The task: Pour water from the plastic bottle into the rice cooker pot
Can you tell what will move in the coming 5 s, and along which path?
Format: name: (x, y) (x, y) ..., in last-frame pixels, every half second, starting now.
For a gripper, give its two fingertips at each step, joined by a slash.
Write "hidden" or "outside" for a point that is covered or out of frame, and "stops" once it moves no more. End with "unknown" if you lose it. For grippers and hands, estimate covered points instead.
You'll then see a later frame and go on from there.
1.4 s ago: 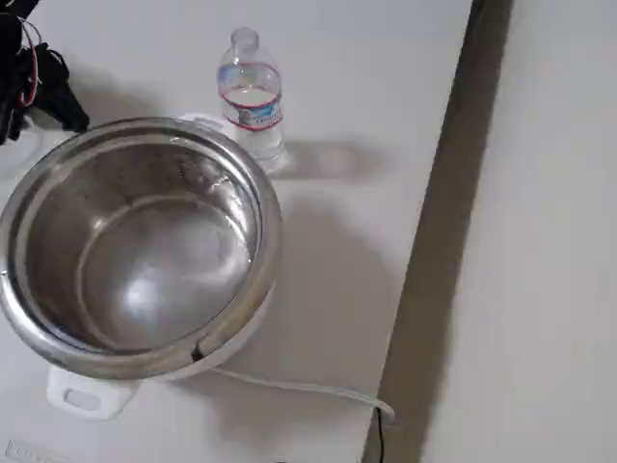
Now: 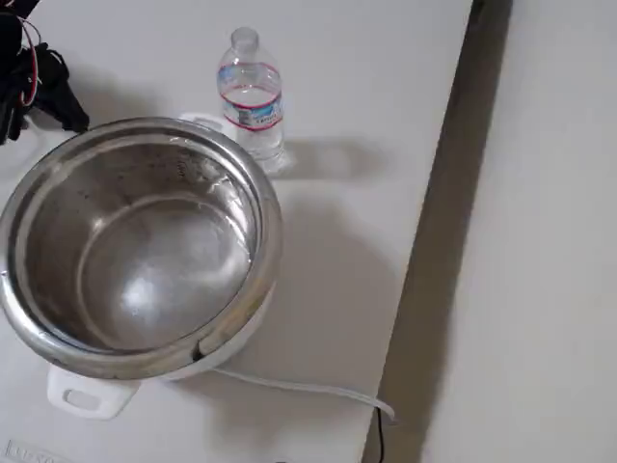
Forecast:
clear plastic water bottle: (253, 104) (253, 104) (253, 104) (253, 104) (253, 104) (254, 107) (258, 119) (261, 108) (262, 63) (220, 54) (168, 53)
black robot gripper: (80, 131)/(87, 123) (99, 126)/(109, 110) (119, 120)/(132, 96) (143, 117)/(159, 83) (187, 124)/(207, 76) (227, 133)/(248, 76) (253, 151)/(266, 103) (270, 146)/(275, 104) (276, 105)/(270, 68) (248, 70)/(230, 58) (212, 36)/(181, 55)

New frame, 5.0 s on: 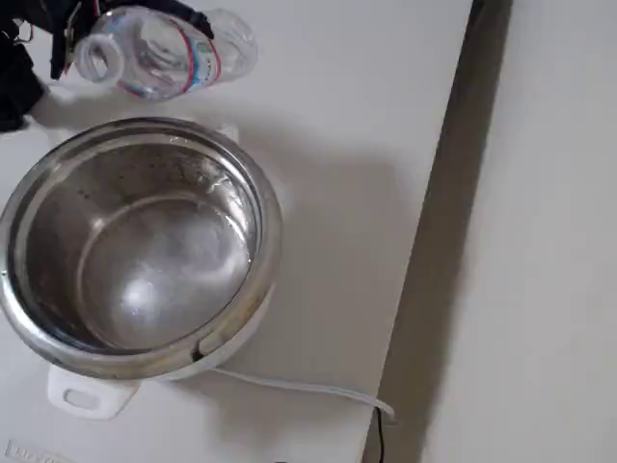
clear plastic water bottle: (168, 53) (179, 69) (190, 84) (198, 96) (191, 94) (184, 93) stops
black robot gripper: (212, 36)/(181, 55) (218, 52)/(187, 63) (223, 69)/(192, 70) (226, 80)/(196, 75) (218, 70)/(192, 66) (209, 60)/(189, 58) (208, 61)/(186, 59) (207, 62)/(186, 60) (207, 65)/(186, 62) stops

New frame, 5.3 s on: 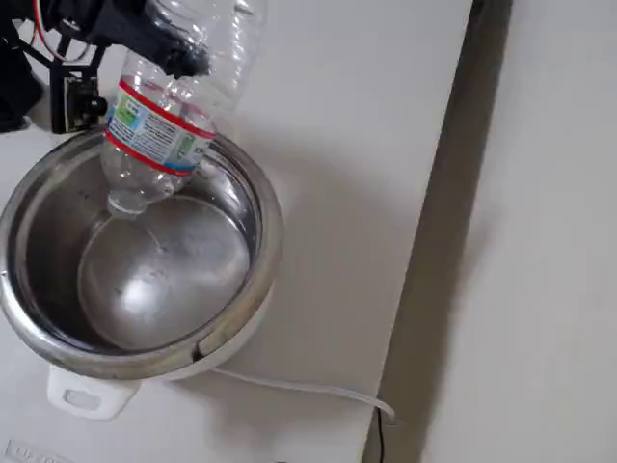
clear plastic water bottle: (181, 94) (180, 94) (179, 94) (196, 52) (218, 1) (236, 39) (253, 77) (265, 95) (270, 98) stops
black robot gripper: (207, 68)/(187, 65) (208, 69)/(186, 64) (209, 70)/(185, 64) outside outside outside (271, 127)/(271, 89) (278, 137)/(278, 95) (277, 146)/(280, 96) (257, 143)/(265, 87) (233, 136)/(245, 74)

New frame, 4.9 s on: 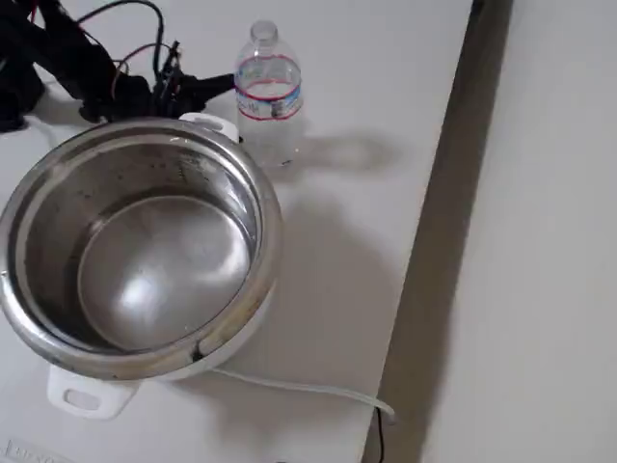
black robot gripper: (242, 140)/(254, 79) (196, 123)/(213, 54) (149, 105)/(172, 28) (125, 114)/(142, 60) (101, 123)/(113, 92) (77, 132)/(84, 123) stops

